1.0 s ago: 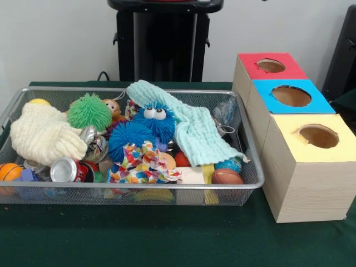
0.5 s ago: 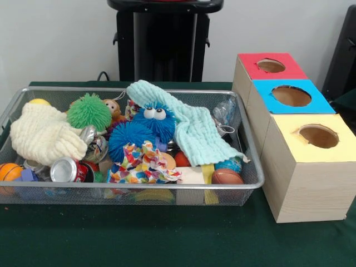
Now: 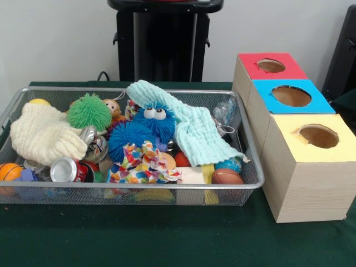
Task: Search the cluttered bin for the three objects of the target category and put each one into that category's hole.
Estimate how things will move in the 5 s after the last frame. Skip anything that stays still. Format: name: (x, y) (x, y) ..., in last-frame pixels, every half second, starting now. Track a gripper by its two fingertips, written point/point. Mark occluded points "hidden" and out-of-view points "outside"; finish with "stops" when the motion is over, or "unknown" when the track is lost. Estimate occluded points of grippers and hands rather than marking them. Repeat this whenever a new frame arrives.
gripper: outside (169, 9)/(147, 6) (144, 49)/(122, 46) (134, 70)/(113, 67) (135, 70)/(114, 67) (140, 78)/(120, 75) (140, 86)/(120, 83) (130, 86)/(110, 83) (112, 84)/(93, 80) (112, 89)/(94, 85) (119, 101)/(102, 98)

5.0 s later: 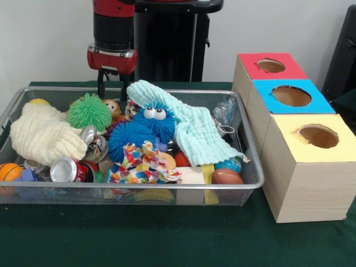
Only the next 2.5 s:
gripper: (119, 101)/(102, 98) (123, 103)/(105, 100) (127, 107)/(110, 105) (129, 110)/(112, 108) (126, 109)/(113, 108) (116, 107)/(116, 107)

